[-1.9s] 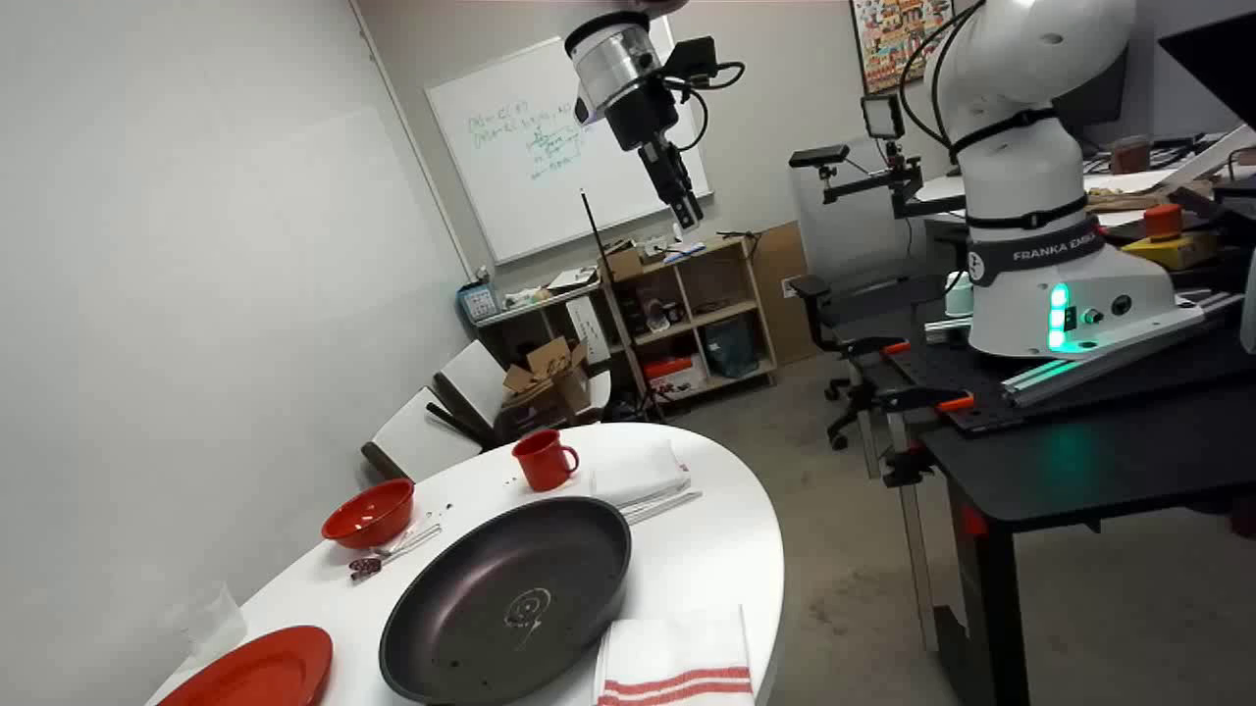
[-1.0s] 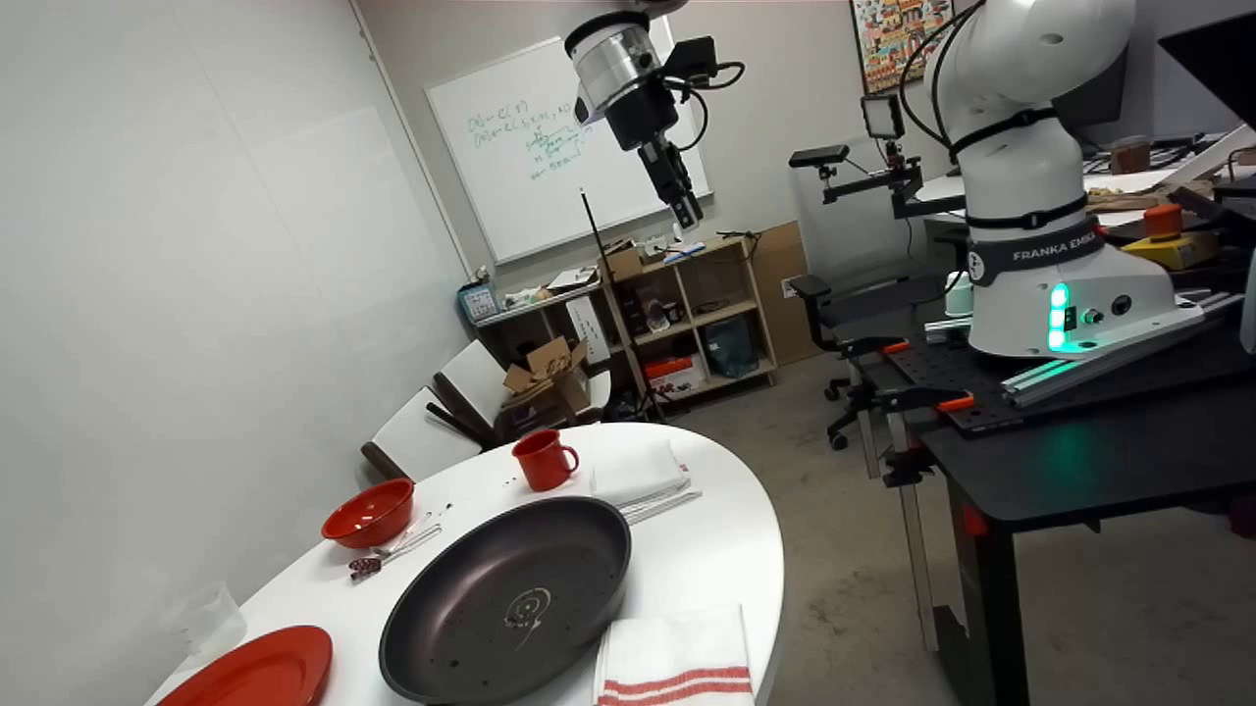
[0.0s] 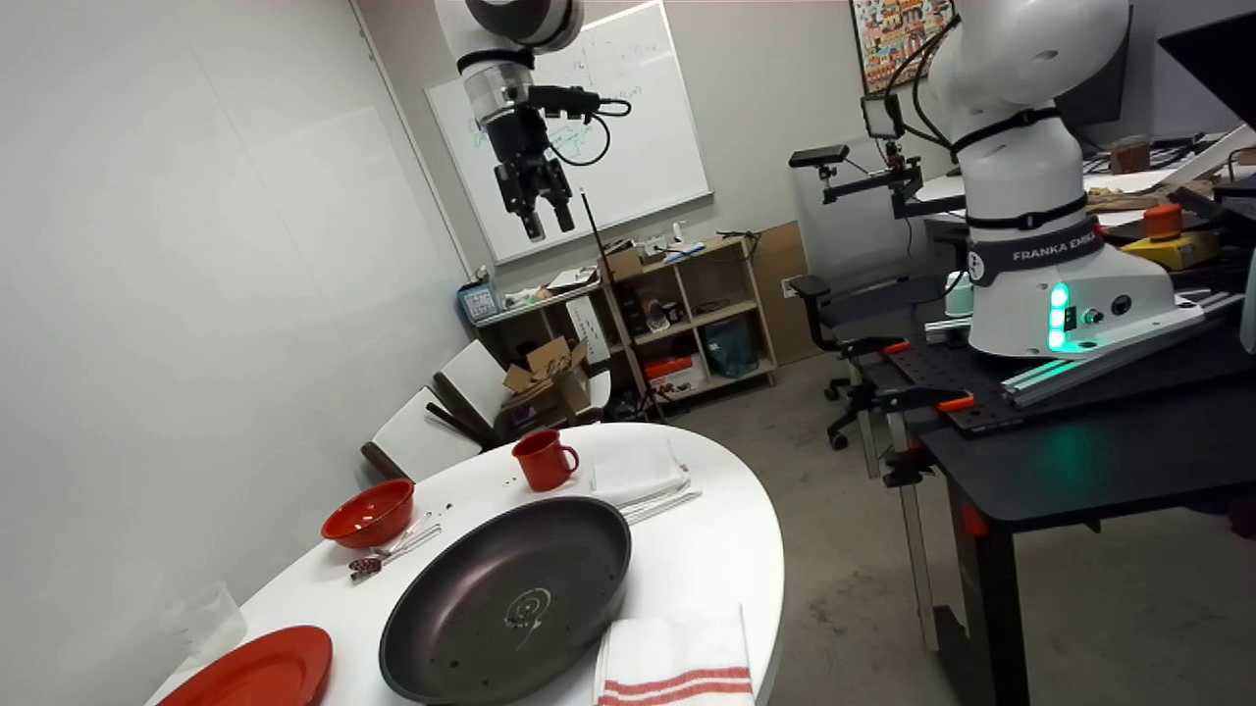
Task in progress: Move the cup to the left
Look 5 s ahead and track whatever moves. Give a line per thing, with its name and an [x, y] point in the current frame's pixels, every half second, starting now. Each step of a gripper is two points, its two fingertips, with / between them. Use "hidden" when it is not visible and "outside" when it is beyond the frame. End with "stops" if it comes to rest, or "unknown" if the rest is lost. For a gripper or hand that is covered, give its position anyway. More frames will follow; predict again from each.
gripper: [567, 232]/[540, 243] [548, 242]/[519, 254] [547, 241]/[518, 254] [545, 241]/[516, 253] [518, 245]/[485, 256] [517, 278]/[483, 292] [520, 310]/[487, 326] [520, 345]/[489, 364] [524, 369]/[494, 389] [525, 376]/[495, 397] [536, 388]/[507, 410]

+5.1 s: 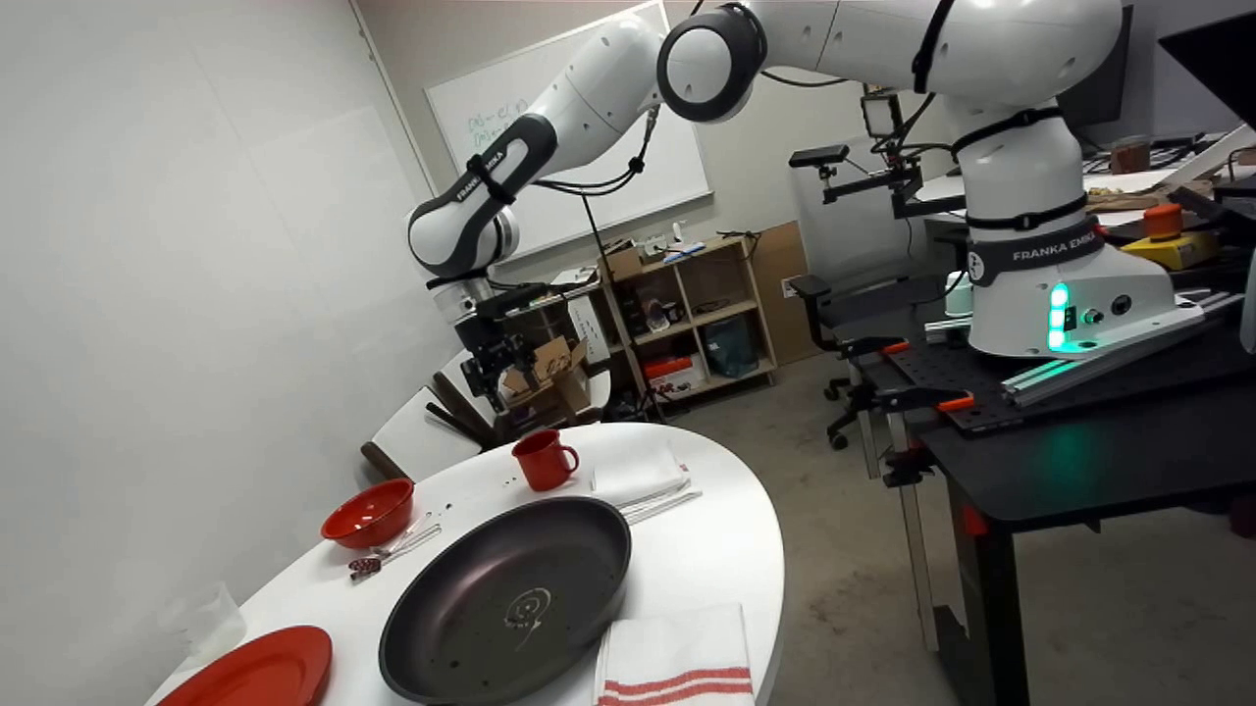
gripper: [538, 391]/[508, 413] [535, 406]/[507, 430] [542, 418]/[518, 442] [558, 432]/[539, 456] [560, 430]/[546, 454] [549, 420]/[543, 447] [546, 425]/[551, 447] [550, 431]/[561, 447] [549, 436]/[564, 449] [558, 443]/[567, 450] [560, 441]/[561, 442]

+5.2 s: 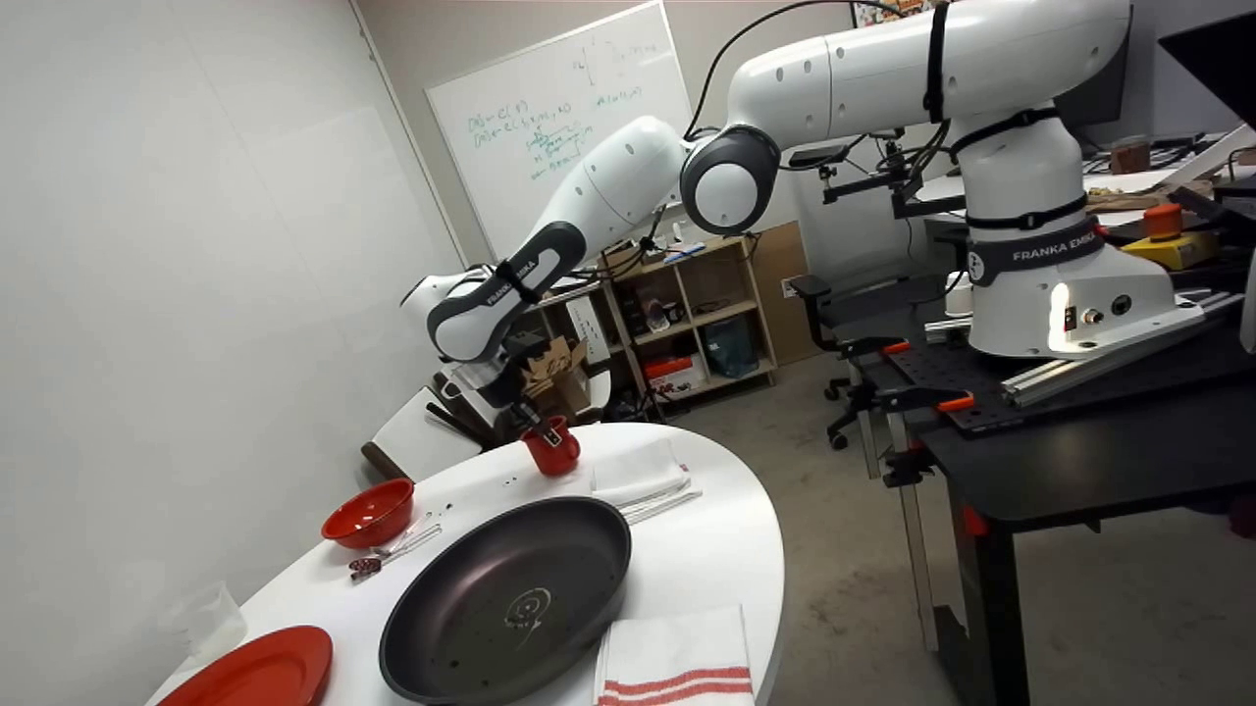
red mug: [553, 447] [545, 436] [547, 428] [551, 420] [546, 449] [557, 450] [569, 447] [582, 443] [609, 428] [637, 412] [660, 401]
gripper: [557, 440]/[558, 441] [548, 432]/[549, 433] [550, 422]/[550, 424] [554, 416]/[554, 418] [548, 443]/[548, 445] [545, 468]/[545, 470] [560, 467]/[560, 469] [581, 449]/[581, 451] [602, 389]/[602, 391] [658, 387]/[659, 389] [664, 404]/[667, 407]

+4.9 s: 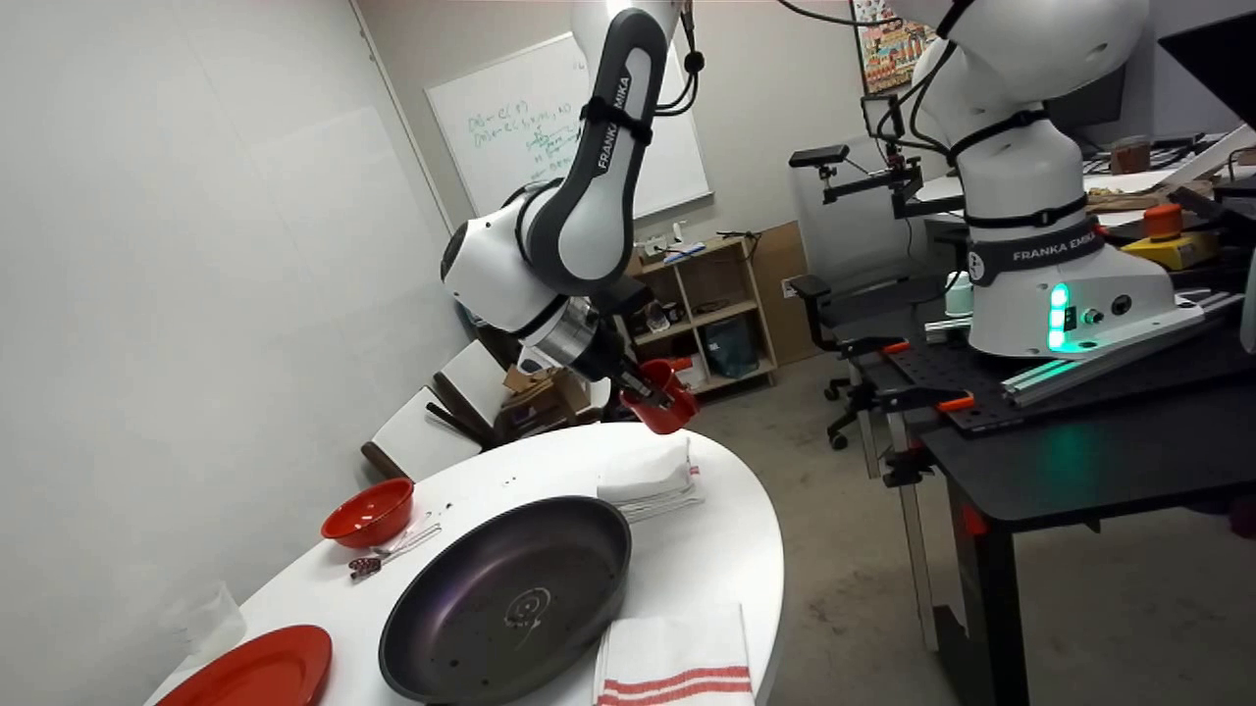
red mug: [661, 398] [650, 419] [639, 440] [628, 460] [635, 472] [642, 484] [656, 526] [651, 564] [579, 604] [542, 653] [504, 702]
gripper: [666, 403]/[668, 405] [646, 418]/[649, 420] [628, 436]/[631, 438] [643, 454]/[647, 455] [655, 467]/[660, 468] [656, 469]/[661, 470] [675, 512]/[680, 512] [676, 548]/[682, 548] [606, 583]/[612, 584] [558, 638]/[565, 639] [536, 677]/[543, 678]

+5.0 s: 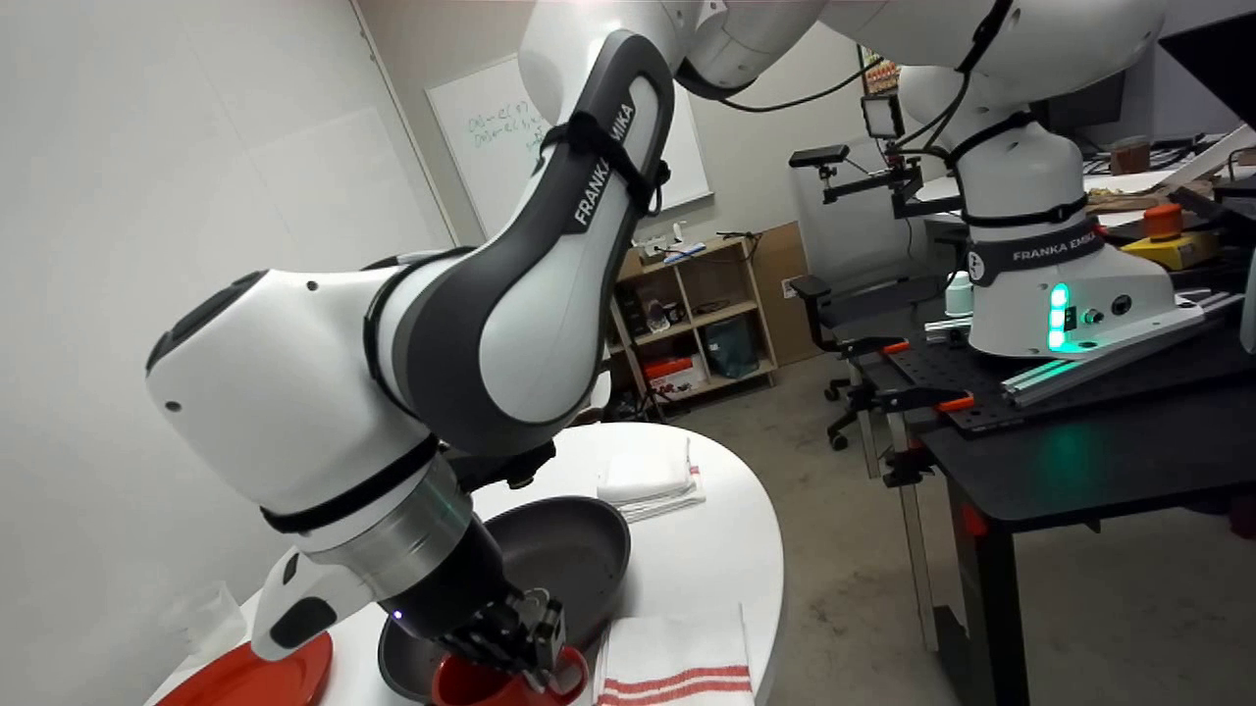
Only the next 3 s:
gripper: [536, 677]/[543, 678] outside outside outside outside [395, 679]/outside [417, 620]/[467, 659]

